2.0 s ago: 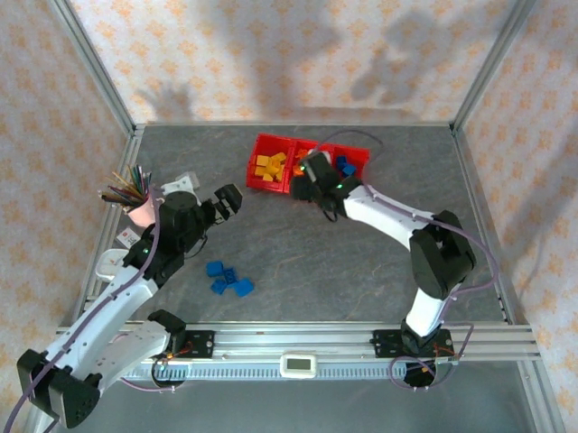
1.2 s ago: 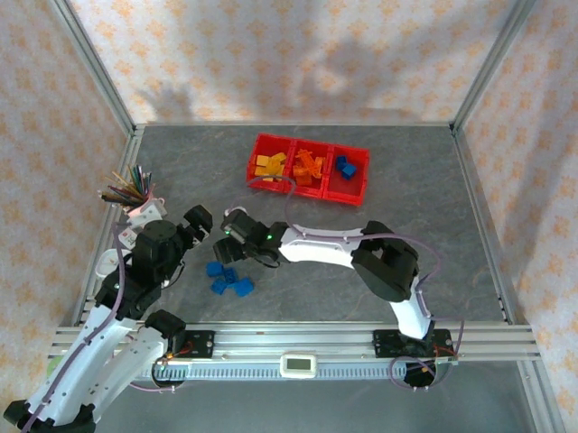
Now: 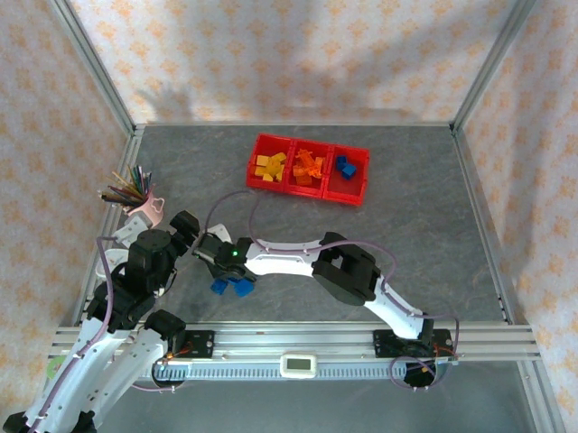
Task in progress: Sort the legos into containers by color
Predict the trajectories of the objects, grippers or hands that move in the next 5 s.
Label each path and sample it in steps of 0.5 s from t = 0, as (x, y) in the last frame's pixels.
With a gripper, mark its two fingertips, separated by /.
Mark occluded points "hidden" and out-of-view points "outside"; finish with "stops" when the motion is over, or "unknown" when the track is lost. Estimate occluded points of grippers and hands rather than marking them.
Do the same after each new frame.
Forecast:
robot's left gripper: (163, 239)/(187, 216) (168, 238)/(191, 215) (200, 222)/(224, 205) (251, 209)/(277, 199) (260, 206)/(286, 197) (250, 200)/(277, 191) (213, 212)/(240, 199) (191, 228)/(218, 211) stops
robot's right gripper: (216, 263)/(232, 255) (225, 254)/(237, 248) (268, 206)/(282, 205) (348, 167)/(361, 170) (343, 162)/(361, 165) (328, 163)/(351, 167) (269, 215)/(294, 210) (235, 269)/(258, 255) (228, 280)/(250, 262) (233, 272)/(248, 261) (236, 270)/(248, 261)

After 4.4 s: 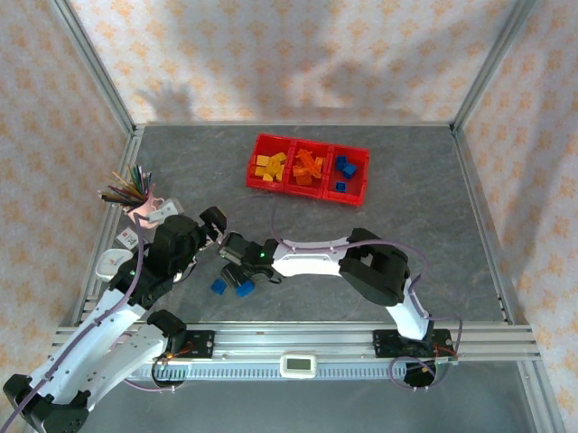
robot's left gripper: (190, 231)/(216, 213) (189, 231)/(215, 213) (192, 231)/(219, 213) (223, 214)/(250, 201) (258, 204)/(284, 195) (259, 202)/(285, 193) (241, 201)/(267, 191) (206, 226)/(231, 211) (193, 238)/(217, 221) stops
robot's right gripper: (231, 274)/(247, 262) (235, 271)/(248, 261) (245, 246)/(258, 240) (308, 180)/(321, 181) (336, 160)/(348, 162) (337, 157)/(357, 160) (303, 178)/(328, 177) (258, 237)/(284, 228) (234, 281)/(258, 266) (236, 289)/(255, 276) (240, 284)/(250, 277)

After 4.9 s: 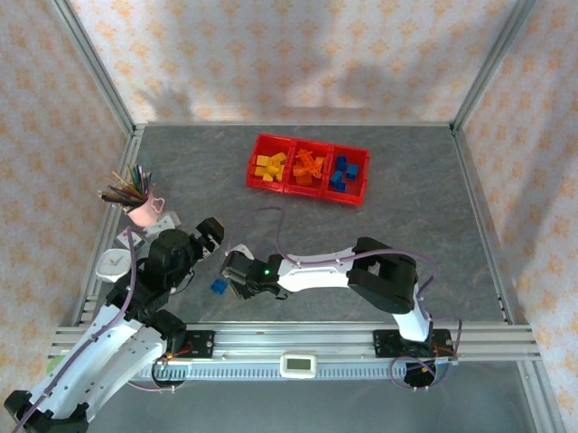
robot's left gripper: (192, 242)/(216, 224) (207, 234)/(232, 219) (232, 220)/(257, 208) (254, 212)/(279, 203) (255, 209)/(280, 201) (247, 204)/(273, 195) (216, 212)/(243, 200) (188, 230)/(215, 213) (179, 236)/(206, 216) stops
robot's right gripper: (240, 285)/(250, 278) (254, 245)/(265, 242) (315, 190)/(327, 191) (342, 165)/(353, 167) (341, 159)/(360, 163) (319, 173)/(342, 174) (271, 227)/(298, 218) (235, 282)/(257, 264) (215, 291)/(231, 273) (218, 285)/(227, 275) (223, 274)/(229, 268)

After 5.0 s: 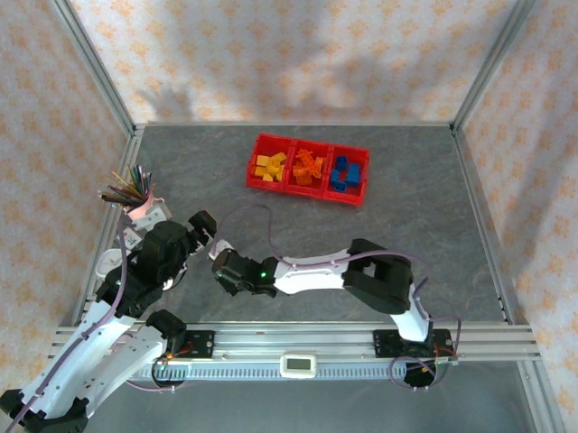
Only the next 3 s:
robot's left gripper: (179, 236)/(206, 217) (209, 221)/(236, 207) (250, 206)/(277, 198) (260, 205)/(287, 198) (204, 189)/(232, 175) (150, 219)/(180, 204) (158, 206)/(190, 197)
robot's right gripper: (223, 275)/(229, 269) (286, 203)/(294, 203) (342, 170)/(349, 172) (338, 161)/(356, 165) (375, 159)/(406, 172) (411, 200)/(439, 216) (394, 199)/(424, 207)

